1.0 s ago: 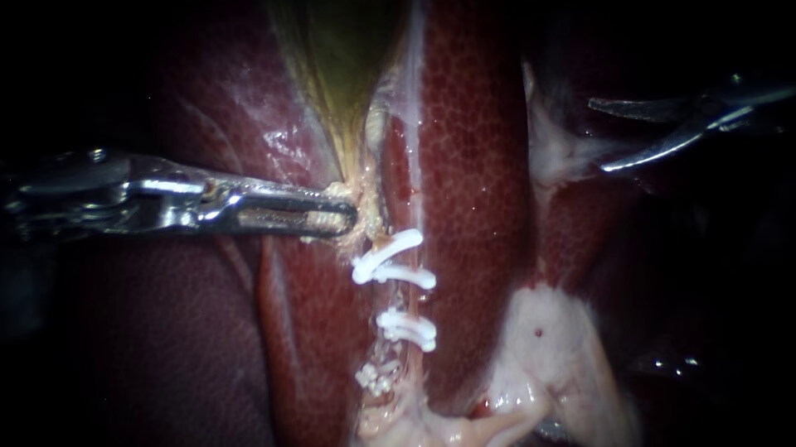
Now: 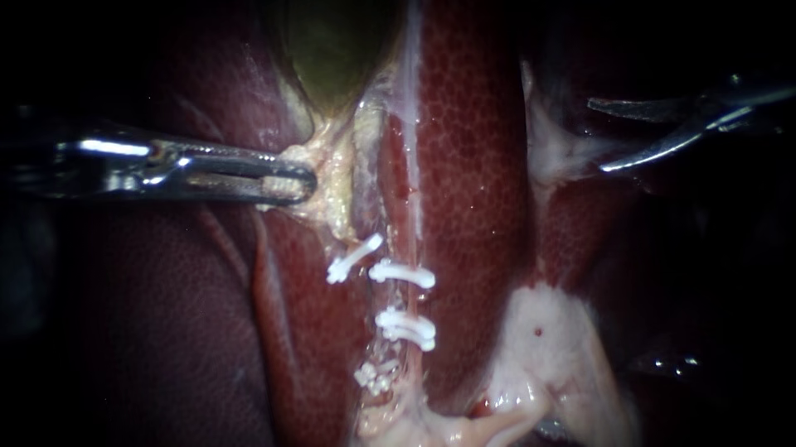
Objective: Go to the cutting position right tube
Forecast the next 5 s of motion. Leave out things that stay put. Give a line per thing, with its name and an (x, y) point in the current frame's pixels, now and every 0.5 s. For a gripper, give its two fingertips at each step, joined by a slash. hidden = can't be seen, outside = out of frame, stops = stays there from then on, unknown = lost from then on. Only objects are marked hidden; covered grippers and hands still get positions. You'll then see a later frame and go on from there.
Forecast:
green gallbladder with pale duct: (333, 87) (326, 89) (322, 89) stops
white surgical clip: (353, 258) (325, 255) (309, 251) (303, 248) (298, 246) stops
left gripper: (316, 181)/(308, 192) (294, 159)/(285, 172) (281, 147)/(272, 161) (274, 141)/(266, 156) (269, 138)/(261, 153) stops
right gripper: (587, 103)/(601, 169) (586, 105)/(600, 170) (566, 131)/(577, 195) (533, 173)/(539, 237) (496, 214)/(499, 276) (453, 253)/(456, 311) (417, 284)/(420, 337) (399, 287)/(392, 337) (379, 282)/(376, 331) (366, 285)/(368, 332) (356, 290)/(362, 336)

